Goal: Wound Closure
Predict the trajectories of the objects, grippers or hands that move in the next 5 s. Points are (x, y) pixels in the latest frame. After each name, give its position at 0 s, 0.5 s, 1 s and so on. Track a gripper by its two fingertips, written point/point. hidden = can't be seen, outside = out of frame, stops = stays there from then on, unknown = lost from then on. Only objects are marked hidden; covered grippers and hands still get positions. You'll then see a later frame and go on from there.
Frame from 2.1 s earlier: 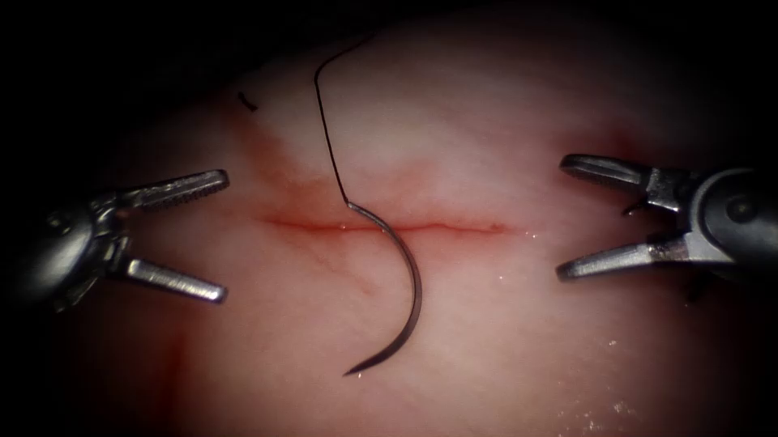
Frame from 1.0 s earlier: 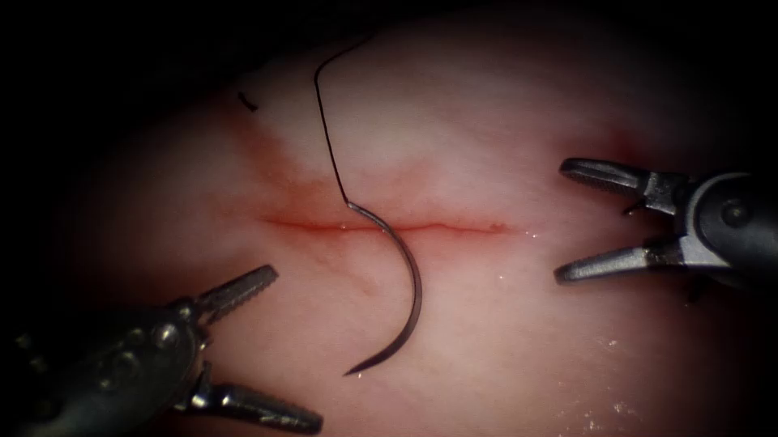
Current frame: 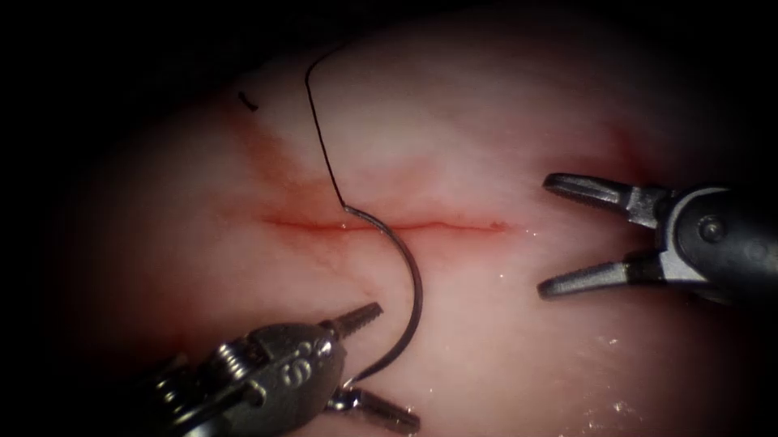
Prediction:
curved suture needle: (396, 294) (407, 269) (398, 228) (382, 199) (402, 205) (405, 216) (397, 222) (391, 225) (385, 228) (374, 240) (368, 267)
black suture thread: (320, 117) (361, 99) (370, 72) (351, 53) (383, 47) (400, 54) (391, 59) (391, 55) (394, 50) (405, 55) (403, 74)
left gripper: (379, 308)/(418, 425) (388, 332)/(398, 370) (366, 306)/(374, 329) (348, 280)/(359, 304) (355, 290)/(365, 317) (351, 288)/(363, 333) (346, 252)/(382, 392) (360, 220)/(397, 378) (379, 189)/(412, 346) (398, 222)/(413, 350) (410, 269)/(408, 333)
right gripper: (546, 182)/(540, 290) (534, 192)/(522, 300) (516, 191)/(477, 284) (495, 172)/(421, 242) (458, 133)/(381, 187) (413, 123)/(380, 145) (395, 110)/(368, 134) (373, 99)/(354, 128) (350, 88)/(339, 122) (338, 90)/(329, 130) (328, 118)/(320, 161)

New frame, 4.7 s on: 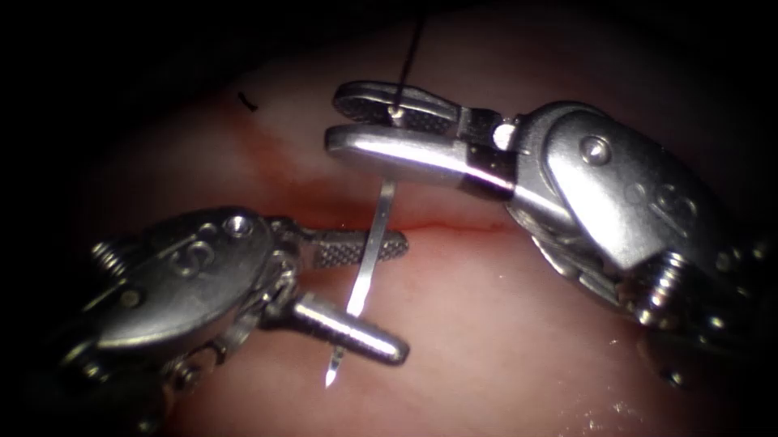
curved suture needle: (370, 249) (367, 279) (363, 286) (359, 292) (355, 299) (349, 303) (367, 262) (378, 166) (316, 109) (289, 112) (274, 128)
black suture thread: (410, 61) (399, 83) (411, 95) (424, 107) (431, 117) (418, 117) (430, 92) (381, 46) hidden hidden (204, 132)
left gripper: (406, 244)/(405, 354) (412, 285)/(411, 318) (409, 280)/(408, 312) (407, 276)/(406, 305) (404, 274)/(403, 301) (399, 282)/(397, 307) (323, 217)/(354, 354) (222, 200)/(265, 381) (274, 238)/(282, 279) (296, 257)/(298, 271) (306, 270)/(309, 285)
right gripper: (334, 97)/(327, 140) (323, 131)/(316, 176) (329, 140)/(313, 217) (334, 148)/(309, 258) (334, 161)/(306, 278) (316, 183)/(301, 225) (337, 144)/(323, 182) (340, 64)/(329, 98) (277, 27)/(268, 50) (258, 44)/(252, 66) (249, 70)/(246, 95)

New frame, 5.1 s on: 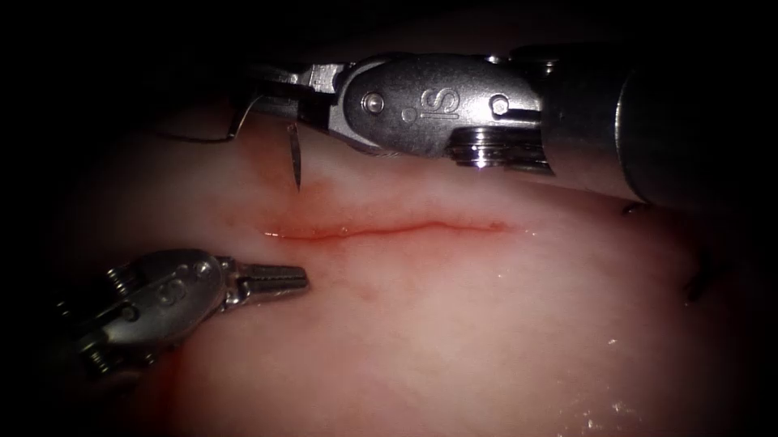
curved suture needle: (274, 129) (277, 137) (280, 159) (278, 155) (280, 187) (289, 227) (295, 238) (299, 245) (300, 250) stops
black suture thread: (194, 137) (164, 164) (156, 198) (160, 209) (187, 238) (216, 280) (231, 283) (241, 285) (247, 283) (247, 277) (252, 278)
left gripper: (304, 272)/(308, 286) (291, 284)/(298, 306) (289, 284)/(297, 306) (288, 286)/(295, 310) (279, 285)/(286, 308) (273, 280)/(279, 302) stops
right gripper: (246, 73)/(243, 97) (247, 86)/(239, 110) (242, 106)/(238, 136) (240, 101)/(238, 130) (246, 138)/(244, 166) (260, 177)/(259, 202) (271, 186)/(269, 212) (276, 193)/(274, 218) (278, 199)/(274, 225) stops

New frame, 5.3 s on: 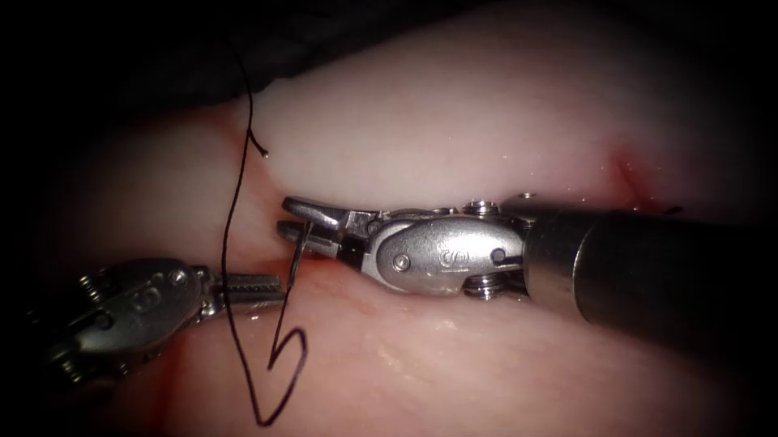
black suture thread: (255, 279) (250, 282) (244, 285) (239, 285) (234, 287) (235, 289) (239, 272) (242, 244) (250, 225) (263, 209) (267, 204)
left gripper: (280, 283)/(284, 300) (278, 284)/(283, 301) (276, 286)/(281, 303) (273, 288)/(276, 303) (260, 290)/(263, 304) (256, 291)/(259, 306) (260, 291)/(262, 306) (262, 290)/(264, 305) (265, 291)/(268, 305) (269, 291)/(273, 307) (269, 296)/(273, 312)
right gripper: (284, 203)/(278, 228) (277, 207)/(272, 233) (269, 212)/(265, 237) (267, 216)/(263, 241) (268, 222)/(264, 247) (271, 223)/(266, 249) (272, 219)/(267, 245) (272, 215)/(266, 242) (274, 216)/(268, 243) (277, 220)/(271, 247) (276, 223)/(270, 251)

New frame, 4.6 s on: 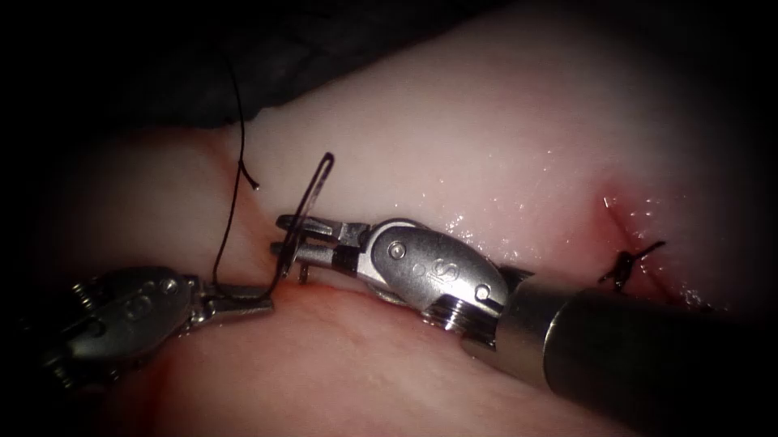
curved suture needle: (294, 259) (294, 261) (294, 261) (286, 267) (281, 283) (285, 287) (289, 278) (289, 261) (287, 247) (282, 250) (278, 253)
black suture thread: (265, 206) (267, 204) (270, 197) (257, 212) (231, 266) (227, 273) (224, 277) (217, 284) (207, 276) (197, 274) (186, 272)
left gripper: (270, 291)/(274, 307) (269, 297)/(272, 313) (266, 301)/(270, 317) (265, 307)/(269, 323) (264, 307)/(268, 323) (265, 311)/(269, 329) (264, 321)/(267, 338) (265, 332)/(268, 347) (284, 336)/(288, 351) stops
right gripper: (277, 221)/(271, 248) (276, 223)/(270, 251) (280, 226)/(272, 252) (270, 233)/(261, 262) (265, 257)/(260, 282) (269, 265)/(265, 290) (298, 278)/(292, 330) (334, 280)/(324, 370) (329, 225)/(313, 319) (288, 220)/(281, 286) (247, 214)/(249, 252)

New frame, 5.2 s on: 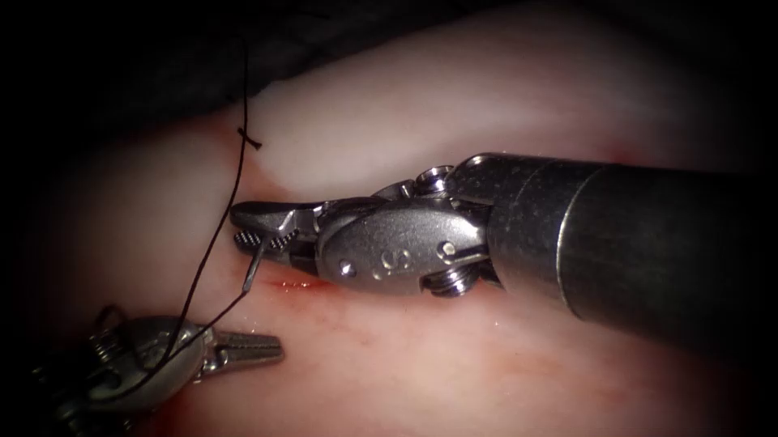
curved suture needle: (276, 254) (293, 258) (293, 267) (284, 272) (278, 272) (266, 288) (265, 290) (267, 286) (274, 269) (271, 255) (270, 249)
black suture thread: (182, 271) (253, 223) (263, 209) (241, 208) (225, 202) (179, 257) (175, 260) (176, 264) (186, 273) (182, 273) (173, 269)
left gripper: (280, 341)/(283, 356) (275, 337)/(279, 352) (271, 334)/(274, 350) (268, 333)/(272, 350) (267, 334)/(271, 350) (266, 335)/(269, 351) (264, 337)/(267, 353) (262, 338)/(266, 354) (258, 340)/(261, 356) stops
right gripper: (231, 212)/(236, 239) (263, 215)/(261, 243) (266, 221)/(257, 255) (257, 224)/(243, 262) (252, 224)/(236, 260) (250, 246)/(238, 276) (250, 249)/(237, 278) (268, 256)/(256, 302) (308, 267)/(301, 356) (291, 209)/(287, 308) (280, 192)/(288, 276)

